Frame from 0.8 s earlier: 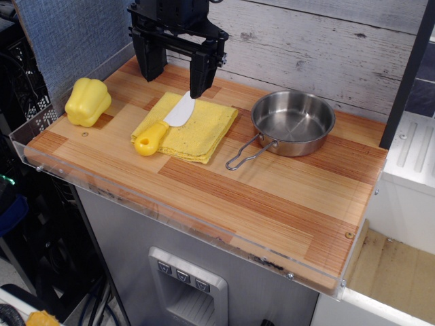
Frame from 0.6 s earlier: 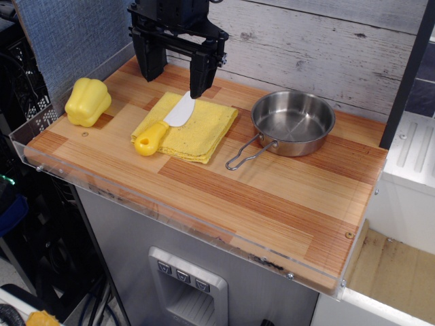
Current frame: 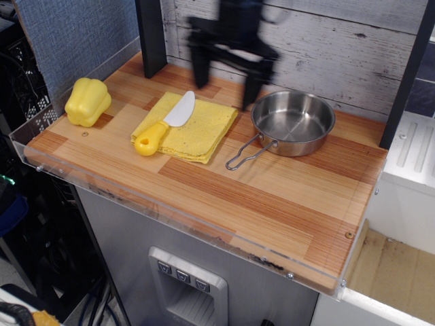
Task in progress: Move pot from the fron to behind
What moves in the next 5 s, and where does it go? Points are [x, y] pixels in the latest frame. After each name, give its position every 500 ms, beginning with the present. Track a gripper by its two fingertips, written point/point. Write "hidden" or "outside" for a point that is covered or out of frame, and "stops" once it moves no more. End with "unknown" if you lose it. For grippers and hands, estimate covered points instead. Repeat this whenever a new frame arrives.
steel pot with wire handle: [290, 125] [290, 125] [290, 125] [289, 123] [283, 113] [277, 104] [280, 113] [295, 150] [301, 174] [291, 176] [282, 177]
black robot gripper: [200, 87]/[245, 109] [283, 95]/[324, 119] [298, 117]/[336, 139] [308, 133]/[332, 147] [305, 134]/[317, 143] [305, 130]/[314, 137] [314, 137]/[324, 144] [327, 173]/[337, 180] [330, 198]/[340, 206] [312, 188]/[336, 203] [288, 163]/[331, 186]

